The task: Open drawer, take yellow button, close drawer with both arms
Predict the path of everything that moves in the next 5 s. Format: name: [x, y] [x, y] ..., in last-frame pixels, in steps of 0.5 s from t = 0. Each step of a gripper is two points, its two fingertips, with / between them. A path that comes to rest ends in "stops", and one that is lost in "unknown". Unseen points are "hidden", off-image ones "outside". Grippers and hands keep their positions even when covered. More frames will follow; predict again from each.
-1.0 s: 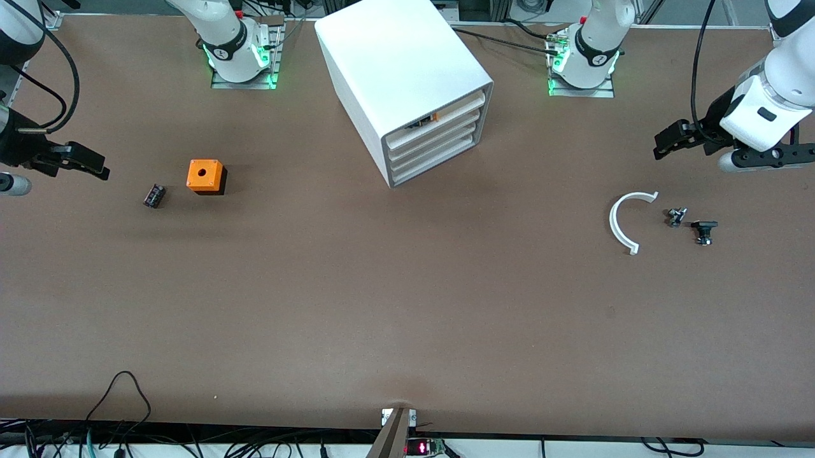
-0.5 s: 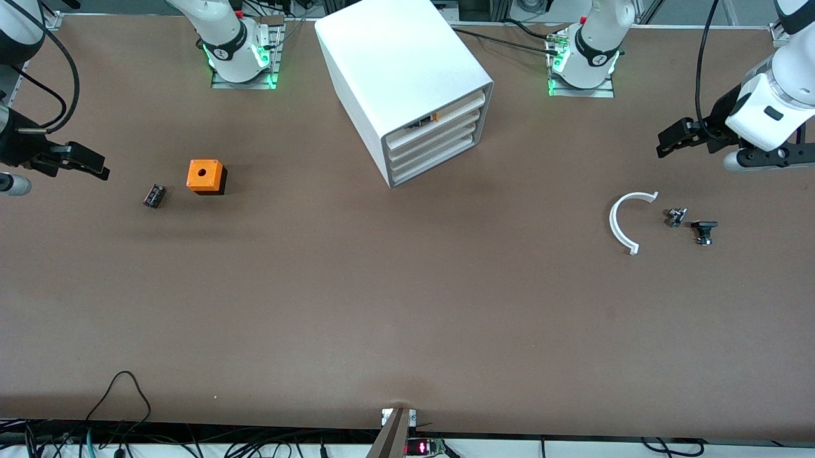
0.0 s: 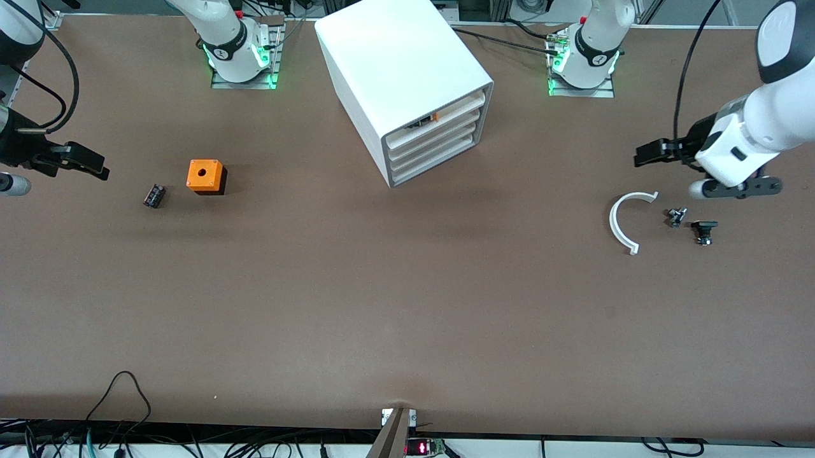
white top drawer: [413, 75] [413, 75] [414, 78] [416, 80] [431, 105] [452, 139] [462, 153] stops
yellow button with black body: [422, 121] [422, 121] [424, 122] [425, 124] [443, 147] [464, 181] [475, 195] stops
robot's left gripper: [636, 162]/[679, 160] [519, 151]/[548, 152] [457, 124]/[478, 129] [451, 107]/[464, 113] [478, 145]/[483, 147] [494, 176]/[502, 179] [567, 207]/[597, 221] [648, 169]/[695, 179] [662, 159]/[711, 157] stops
robot's right gripper: [57, 173]/[104, 176] [53, 170]/[99, 177] [98, 159]/[144, 168] [84, 182]/[133, 184] [198, 232]/[244, 214] [312, 234]/[338, 196] [403, 216]/[407, 176] [456, 195]/[451, 160] [463, 211]/[458, 176] [466, 212]/[461, 179] [467, 208]/[463, 185]

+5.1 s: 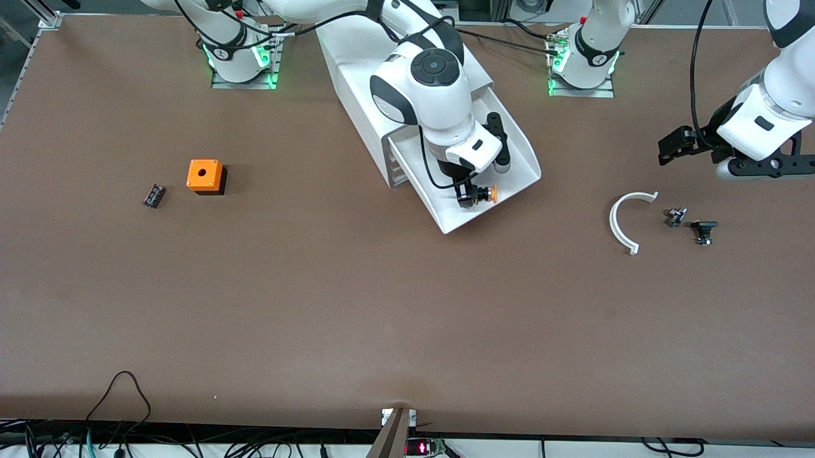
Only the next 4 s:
white top drawer: [463, 155] [463, 155] [463, 155] [463, 155] [462, 154] [429, 102] [414, 77] stops
yellow button with black body: [478, 196] [479, 195] [450, 198] [290, 262] [179, 274] [189, 258] [199, 254] stops
robot's left gripper: [662, 161]/[710, 159] [661, 166]/[709, 165] [639, 172]/[686, 174] [576, 217]/[616, 210] [506, 218]/[538, 204] [445, 160]/[479, 152] [432, 134]/[466, 128] [514, 195]/[548, 186] [627, 185]/[671, 178]
robot's right gripper: [467, 206]/[464, 187] [468, 204]/[465, 189] [434, 205]/[439, 188] [275, 256]/[292, 243] [165, 260]/[182, 255] [179, 247]/[195, 243] [170, 245]/[196, 239] [135, 234]/[177, 230] [108, 213]/[156, 214]

